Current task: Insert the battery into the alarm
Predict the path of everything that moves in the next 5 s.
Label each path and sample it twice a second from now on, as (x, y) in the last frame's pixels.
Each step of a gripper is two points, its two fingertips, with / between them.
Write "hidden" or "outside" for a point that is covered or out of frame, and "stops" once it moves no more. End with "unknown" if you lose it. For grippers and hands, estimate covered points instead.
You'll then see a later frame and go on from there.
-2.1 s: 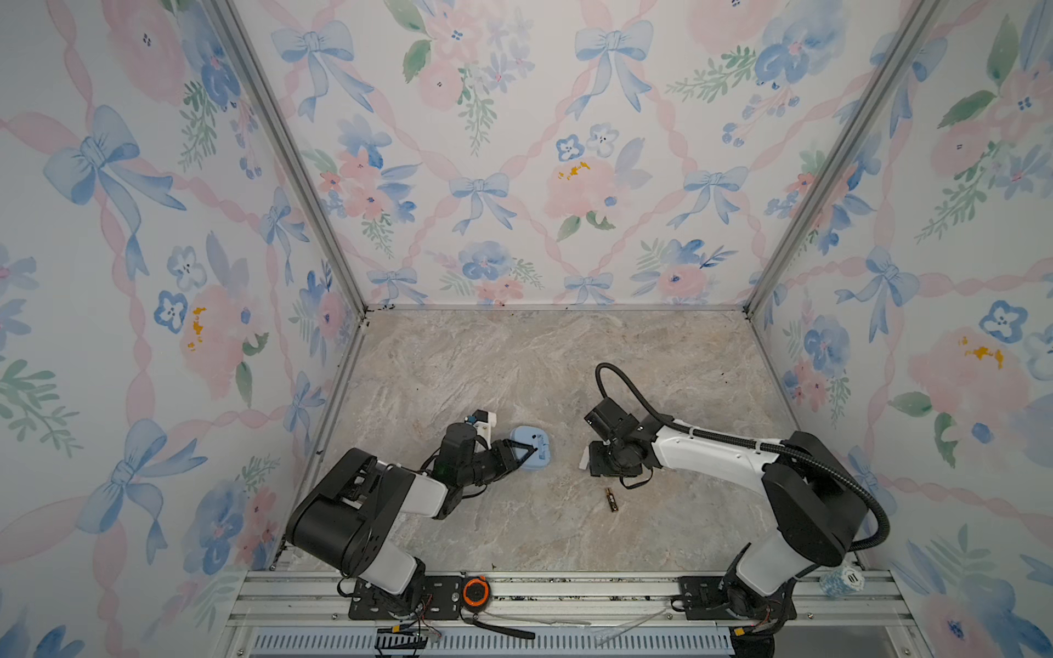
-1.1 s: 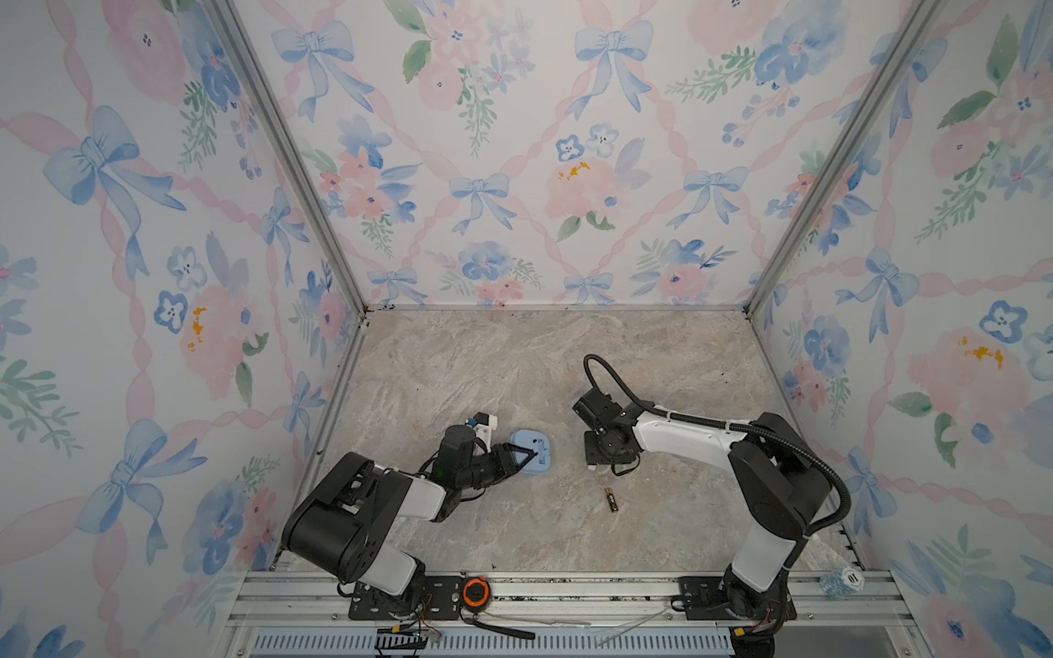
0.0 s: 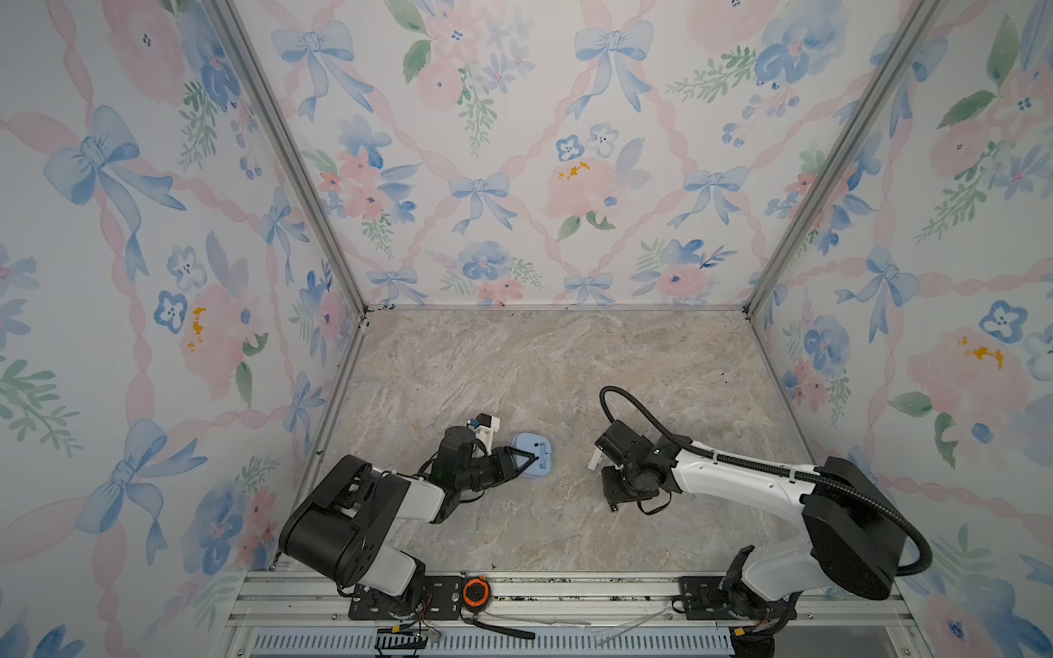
black and gold battery: (612, 500) (612, 500) (602, 483) (590, 462) (559, 448) (545, 451) stops
robot's right gripper: (606, 492)/(624, 490) (604, 492)/(617, 490) (606, 489)/(611, 489) (593, 454)/(597, 455) (551, 437)/(554, 438) (548, 436)/(552, 437) (546, 438)/(550, 439) (550, 438)/(554, 440) (548, 443)/(552, 444) (543, 447)/(559, 452) (557, 425)/(563, 427)

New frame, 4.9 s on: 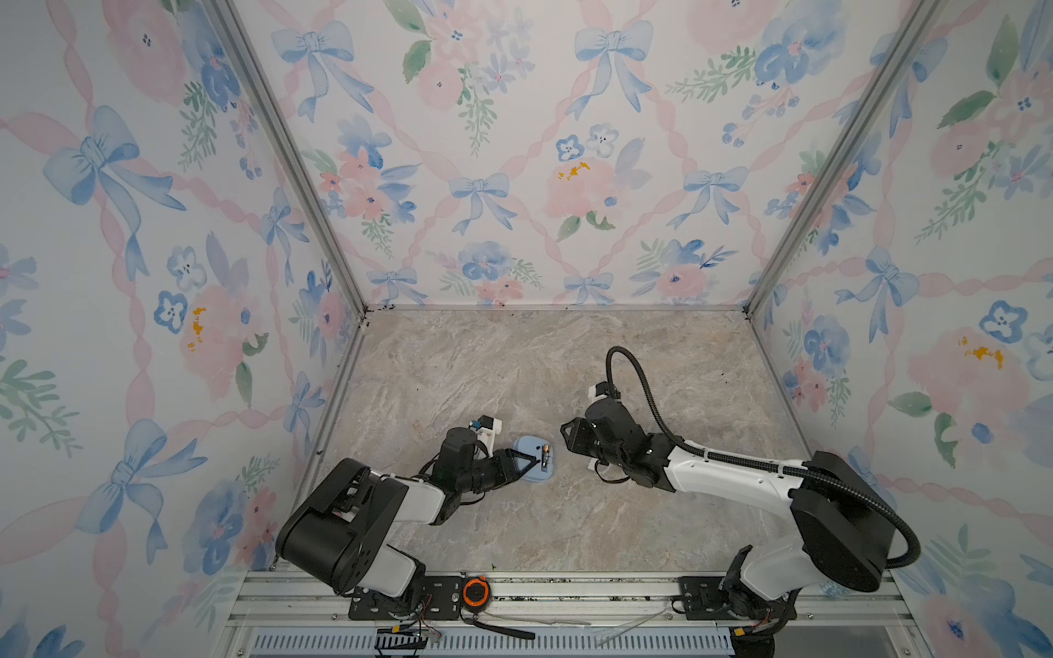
robot's right gripper: (561, 429)/(572, 432) (550, 446)/(551, 446) (553, 447)/(557, 448) (546, 439)/(550, 440) (544, 442)/(546, 442) (542, 445)/(543, 446) (541, 449)/(542, 449) (541, 447)/(544, 447) (546, 432)/(552, 433) (549, 439)/(557, 440) (547, 444)/(552, 445)

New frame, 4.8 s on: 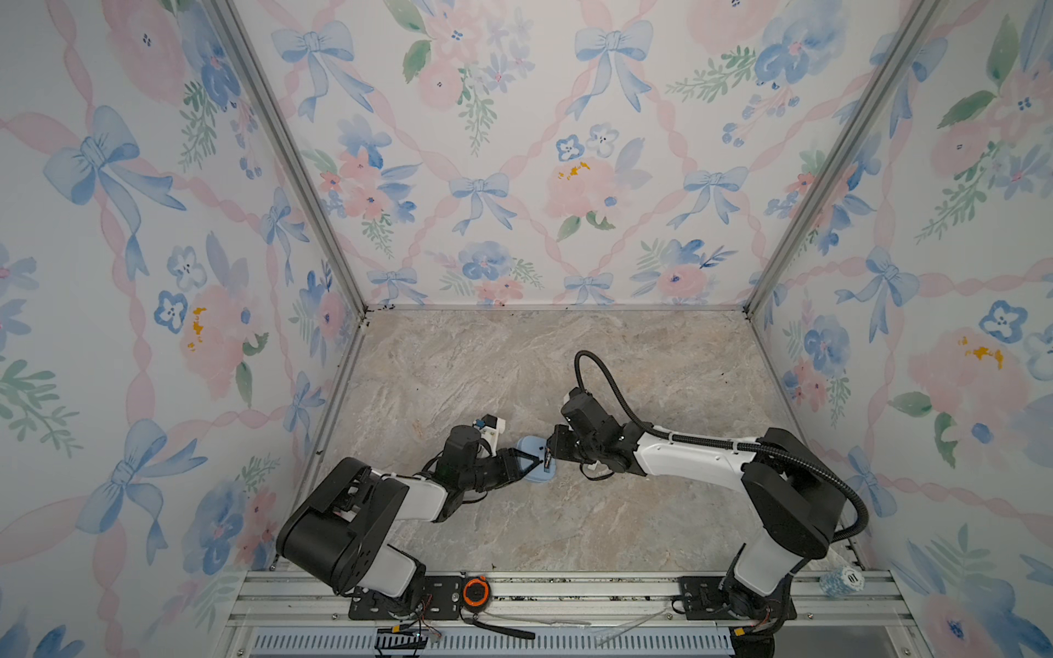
robot's right gripper: (547, 443)/(554, 444) (545, 447)/(546, 447) (540, 450)/(541, 450) (547, 437)/(550, 438) (548, 448)/(551, 448) (539, 461)/(540, 461) (560, 447)/(563, 447) (555, 450)/(560, 451) (554, 441)/(560, 443) (550, 444)/(554, 444) (545, 442)/(546, 442)

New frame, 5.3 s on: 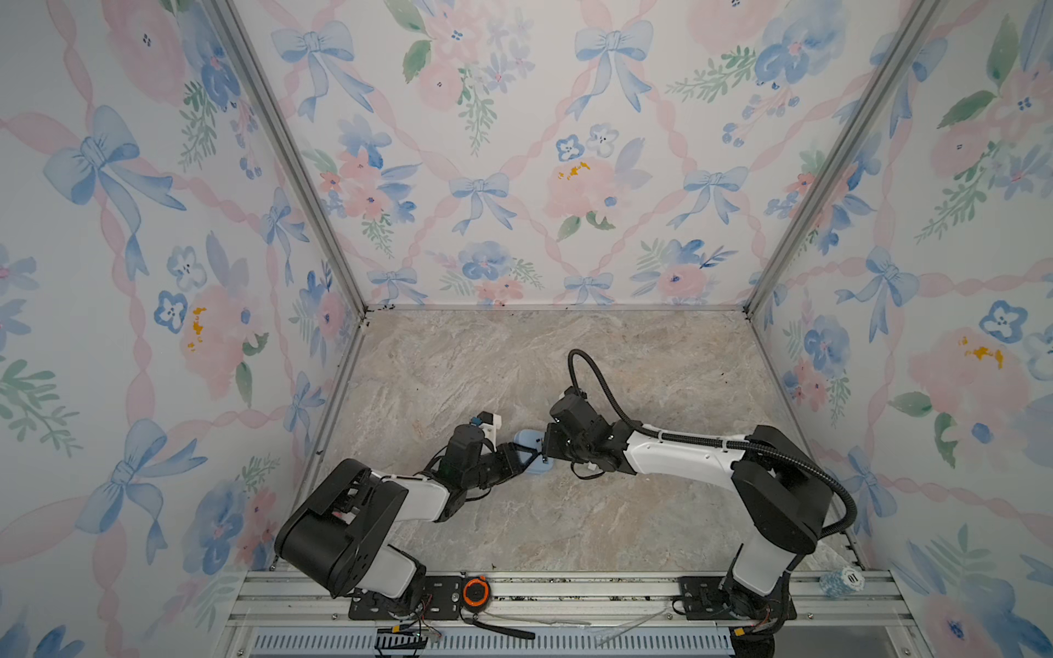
robot's right gripper: (545, 442)/(547, 442) (551, 437)/(555, 438) (548, 438)/(552, 439) (546, 436)/(549, 437) (549, 433)/(553, 434) (552, 437)/(557, 438) (551, 437)/(555, 437) (548, 438)/(549, 439) (542, 446)/(543, 447) (531, 430)/(546, 432) (562, 430)/(568, 431)

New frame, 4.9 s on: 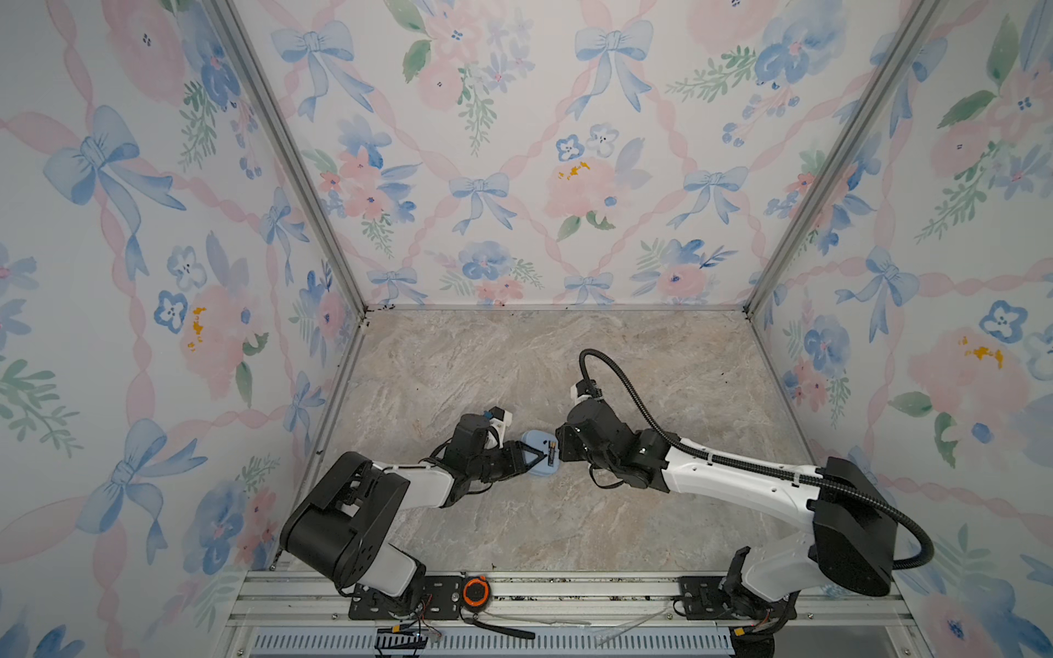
robot's right gripper: (558, 431)/(567, 430) (558, 443)/(571, 445) (553, 440)/(558, 441) (548, 445)/(549, 445) (562, 436)/(572, 438) (608, 446)/(621, 449) (599, 456)/(609, 458) (598, 457)/(604, 459) (599, 457)/(602, 459) (597, 457)/(598, 457) (598, 441)/(599, 442)

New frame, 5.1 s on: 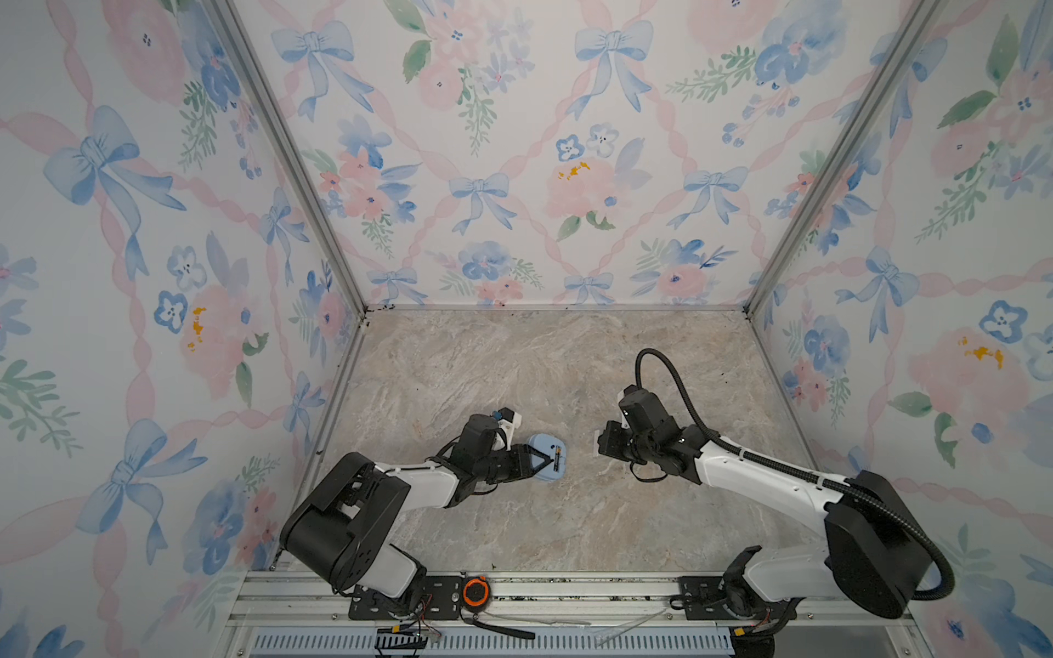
white battery cover: (599, 441) (597, 446) (577, 454) (569, 457) (569, 459) (569, 459) (569, 460) (568, 462) (568, 464) (589, 490) (589, 490)
robot's right gripper: (599, 440)/(600, 440) (599, 443)/(600, 443) (581, 452)/(582, 452) (574, 455)/(575, 455) (574, 458)/(575, 458) (574, 460)/(575, 461) (577, 461)/(577, 461) (574, 464)/(575, 464) (573, 463)/(574, 464) (570, 459)/(581, 464) (588, 460)/(603, 464)

